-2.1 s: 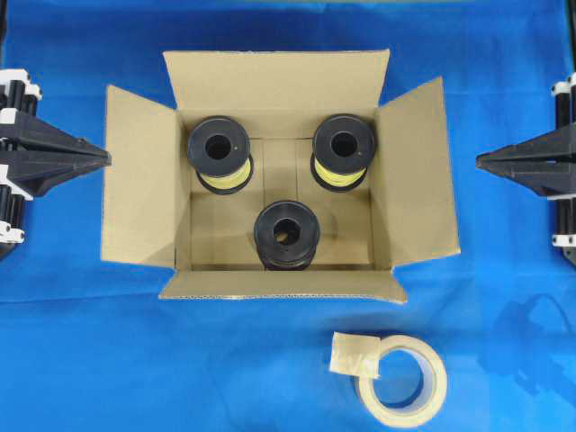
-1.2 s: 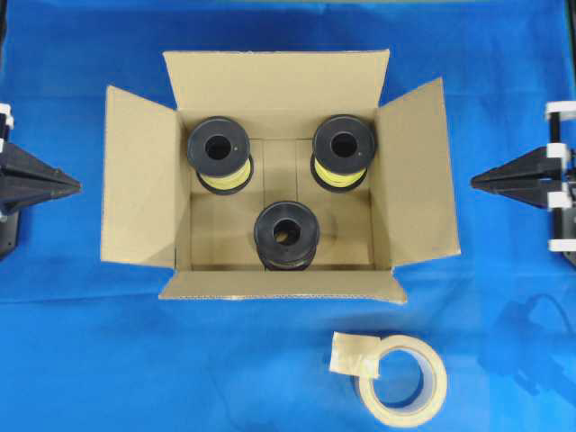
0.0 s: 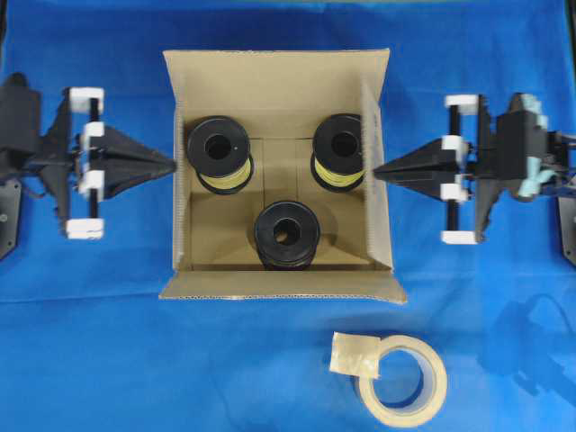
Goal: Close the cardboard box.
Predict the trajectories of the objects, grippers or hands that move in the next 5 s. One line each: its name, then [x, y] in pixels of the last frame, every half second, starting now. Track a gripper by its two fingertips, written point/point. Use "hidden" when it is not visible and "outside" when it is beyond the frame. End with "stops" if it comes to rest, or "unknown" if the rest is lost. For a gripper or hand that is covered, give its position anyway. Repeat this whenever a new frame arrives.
cardboard box: [281, 176] [281, 176] [281, 176] [281, 173] [281, 165] [281, 162] [281, 162] [281, 162] [281, 162] [280, 155] [280, 156]
robot's left gripper: [172, 165]/[172, 169] [227, 152]/[228, 156] [245, 162]/[246, 165] [289, 140]/[290, 143] [319, 112]/[320, 116] [318, 118]/[319, 121] [318, 118]/[318, 121] [316, 119]/[316, 123] stops
robot's right gripper: [379, 177]/[379, 170] [337, 169]/[338, 162] [326, 177]/[326, 170] [325, 176]/[325, 170] [324, 177]/[325, 170] [324, 176]/[325, 169] [365, 206]/[364, 198] [406, 353]/[402, 344] [388, 343]/[385, 335] [372, 242]/[371, 235] [360, 215]/[360, 208]

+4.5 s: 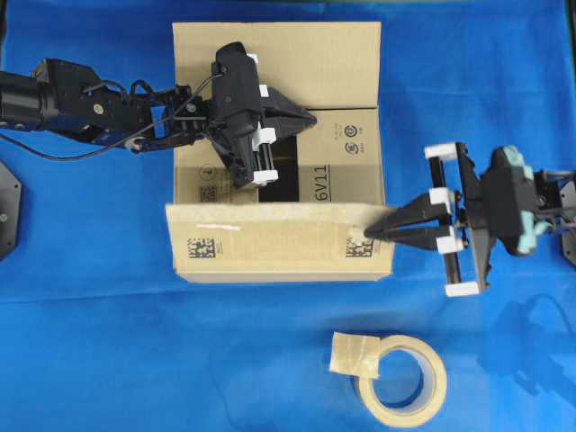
cardboard box: [280, 155] [280, 156] [280, 156] [280, 156] [280, 156] [280, 159] [280, 170] [281, 194] stops
robot's left gripper: [315, 120]/[315, 123] [314, 121]/[315, 125] [315, 119]/[315, 123] [315, 71]/[316, 75] outside [274, 13]/[275, 17] [278, 40]/[279, 44] [261, 127]/[262, 131] [250, 162]/[250, 165] stops
robot's right gripper: [372, 240]/[371, 232] [360, 215]/[360, 208] [358, 214]/[358, 208] [356, 214]/[356, 208] [356, 214]/[356, 208] [355, 214]/[356, 208] [356, 214]/[356, 207] [356, 214]/[356, 207] [354, 211]/[355, 204] [354, 192]/[355, 185] [355, 185]/[356, 179]

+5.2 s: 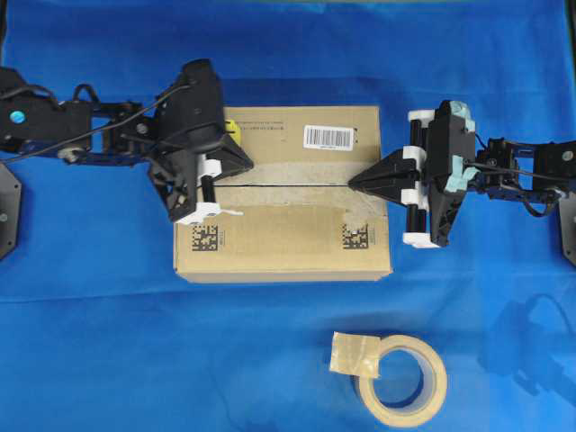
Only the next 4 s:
robot's left gripper: [250, 164]/[251, 168] [206, 164]/[207, 168] [196, 187]/[196, 191] [201, 190]/[201, 193] [201, 188]/[201, 192] stops

